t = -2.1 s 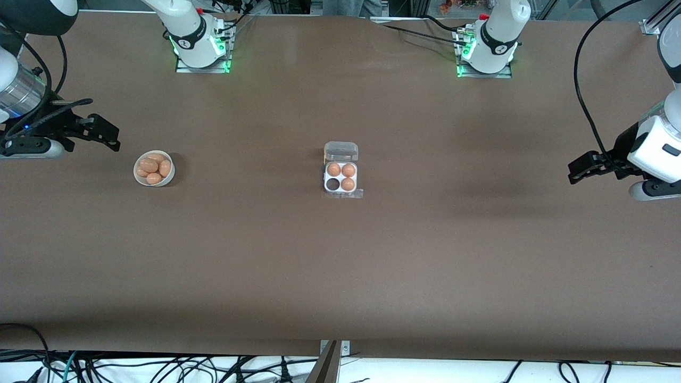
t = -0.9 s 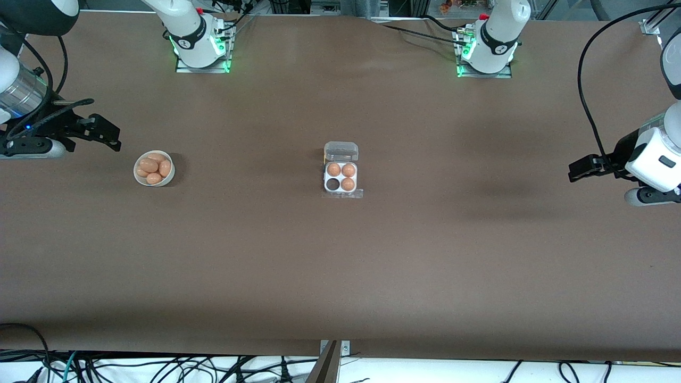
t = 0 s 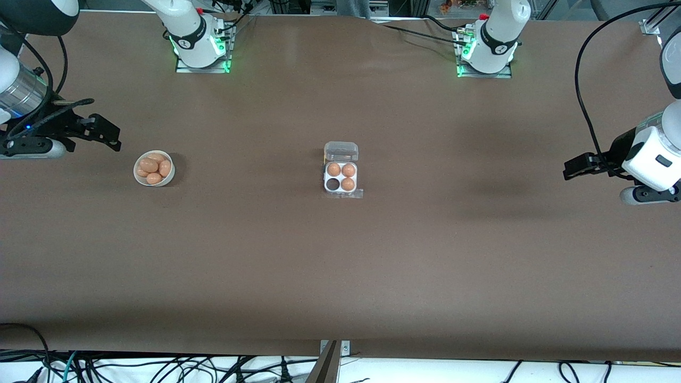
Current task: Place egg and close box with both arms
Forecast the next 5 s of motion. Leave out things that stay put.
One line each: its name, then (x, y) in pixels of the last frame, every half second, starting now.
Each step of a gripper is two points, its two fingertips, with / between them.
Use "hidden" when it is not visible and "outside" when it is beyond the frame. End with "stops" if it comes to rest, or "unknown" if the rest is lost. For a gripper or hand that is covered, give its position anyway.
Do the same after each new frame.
robot's left gripper: (566, 176)/(607, 172) (564, 175)/(605, 172) (562, 177)/(602, 173) (558, 180)/(597, 177) stops
robot's right gripper: (76, 148)/(118, 148) (76, 148)/(118, 148) (76, 148)/(118, 148) (85, 162)/(126, 162) (105, 176)/(139, 178) (121, 169)/(151, 172) (128, 165)/(157, 167) (131, 163)/(159, 166) (135, 164)/(161, 166) (140, 165)/(159, 167) (143, 166)/(157, 168)

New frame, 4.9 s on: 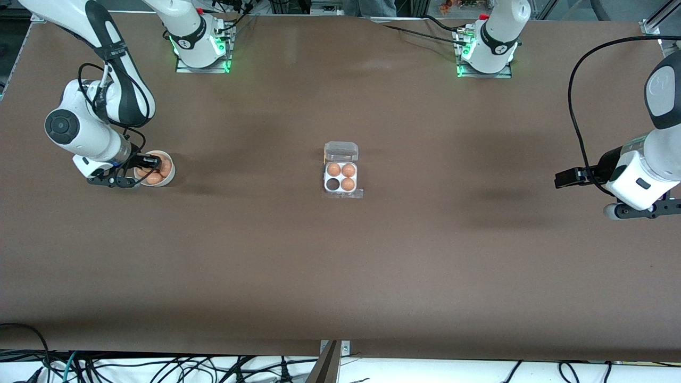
brown egg: (150, 166) (150, 166) (149, 164) (160, 167) (231, 170) (295, 175) (337, 178) (336, 181) stops
robot's left gripper: (557, 184)/(596, 180) (557, 184)/(596, 180) (557, 184)/(596, 180) (557, 184)/(595, 181) (554, 185)/(593, 181) (554, 185)/(592, 181) (554, 185)/(592, 181) (553, 184)/(591, 181) (530, 181)/(558, 181) (475, 166)/(486, 167) (427, 151)/(432, 151)
robot's right gripper: (142, 166)/(157, 168) (143, 166)/(157, 168) (141, 165)/(155, 166) (155, 170)/(170, 171) (219, 170)/(235, 173) (293, 165)/(307, 171) (324, 175)/(337, 182) (325, 175)/(338, 181) (325, 175)/(340, 183) (322, 176)/(347, 188) (294, 197)/(323, 202)

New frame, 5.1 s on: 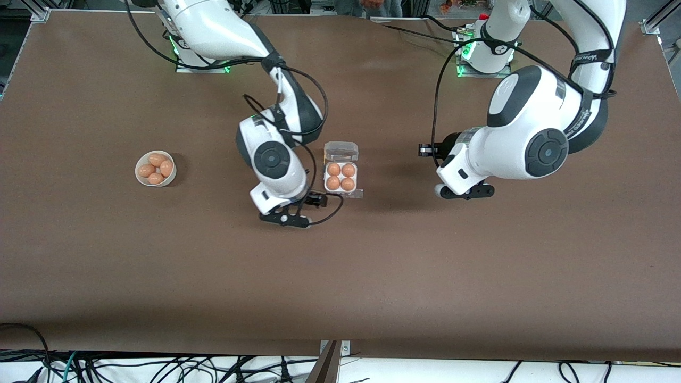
robot's left gripper: (422, 150)/(428, 150) (384, 139)/(388, 139) (360, 124)/(361, 124) (350, 124)/(350, 124) (345, 133)/(346, 133) (349, 155)/(350, 155) (388, 183)/(401, 180) (438, 218)/(467, 211) (491, 230)/(527, 221) (544, 207)/(582, 199) (567, 184)/(606, 177)
robot's right gripper: (284, 200)/(314, 205) (221, 214)/(254, 215) (174, 216)/(208, 216) (112, 174)/(150, 174) (80, 142)/(120, 143) (77, 146)/(119, 147) (82, 152)/(124, 152) stops

